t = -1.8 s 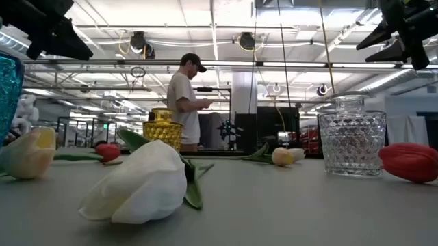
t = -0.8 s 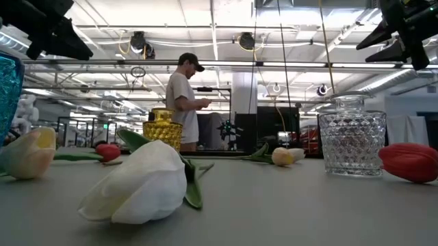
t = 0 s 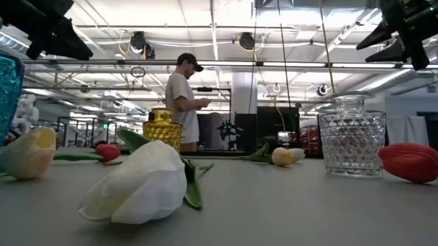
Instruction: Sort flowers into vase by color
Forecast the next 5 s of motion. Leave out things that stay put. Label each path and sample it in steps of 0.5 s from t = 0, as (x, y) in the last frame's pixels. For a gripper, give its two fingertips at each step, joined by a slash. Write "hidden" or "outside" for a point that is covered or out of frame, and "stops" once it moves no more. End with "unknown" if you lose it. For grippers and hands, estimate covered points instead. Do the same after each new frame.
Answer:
robot's right gripper: (356, 50)/(364, 61) (356, 50)/(364, 61) (356, 50)/(364, 61) (356, 50)/(364, 61) (356, 50)/(364, 61) (356, 49)/(364, 61) (350, 29)/(354, 46) (348, 2)/(351, 21) (356, 17)/(369, 30) (342, 24)/(355, 37) (320, 38)/(334, 49)

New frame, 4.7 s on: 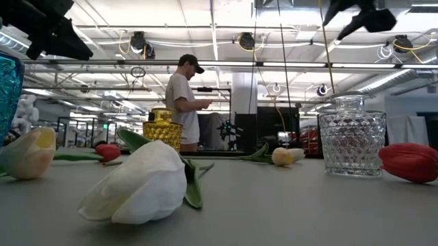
robot's right gripper: (323, 27)/(336, 40) (344, 42)/(362, 51) (393, 44)/(420, 47) outside outside outside outside (428, 155)/outside (426, 169)/outside outside outside

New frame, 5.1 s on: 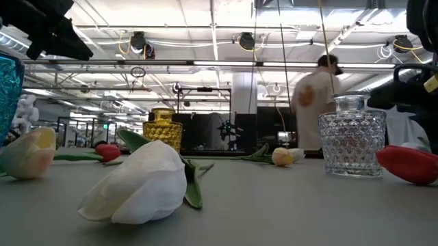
blue tulip: (420, 148) (423, 141) (413, 111) (404, 98) (382, 65) (363, 36) (332, 17) (300, 18) (290, 19) (290, 17) (282, 17)
red tulip: (411, 164) (417, 165) (411, 168) (390, 165) stops
robot's right gripper: outside outside (426, 121)/(426, 121) (393, 98)/(393, 98) (367, 62)/(368, 62) (337, 6)/(337, 6) outside outside outside outside outside

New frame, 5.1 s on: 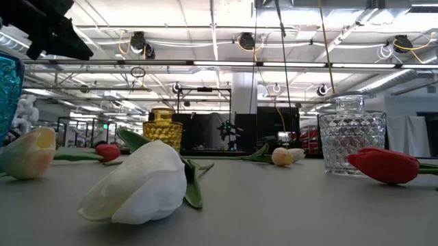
blue tulip: (280, 16) (246, 17) (229, 14) (227, 14) (226, 14) (226, 15) (225, 10) (226, 6) (226, 6) (224, 7) hidden
robot's left gripper: (89, 59)/(92, 55) (106, 27)/(107, 20) outside outside outside outside outside outside outside outside outside

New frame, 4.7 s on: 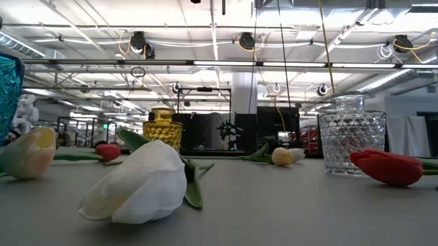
blue tulip: (224, 7) hidden (216, 3) (207, 10) (184, 21) (159, 29) (152, 30) (171, 29) (172, 31) (172, 34) (174, 37)
robot's left gripper: outside outside outside outside outside (175, 1)/(176, 0) (162, 8)/(162, 7) (182, 14)/(182, 14) (180, 19)/(181, 18) (180, 26)/(180, 26) (181, 28)/(181, 28)

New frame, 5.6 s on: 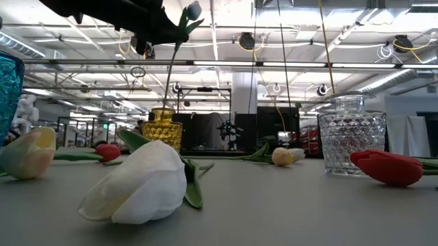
blue tulip: (179, 42) (180, 42) (180, 44) (179, 47) (187, 57) (190, 64) (190, 70) stops
robot's left gripper: (187, 38)/(188, 37) (188, 36)/(189, 34) (188, 39)/(189, 37) (187, 44)/(188, 41) (185, 50)/(188, 41) (183, 48)/(186, 38) (161, 35)/(163, 24) (130, 62)/(133, 53) (118, 72)/(121, 64) stops
robot's right gripper: outside outside outside outside outside outside outside outside outside/(312, 4) (300, 20)/(308, 29) (288, 52)/(301, 59)

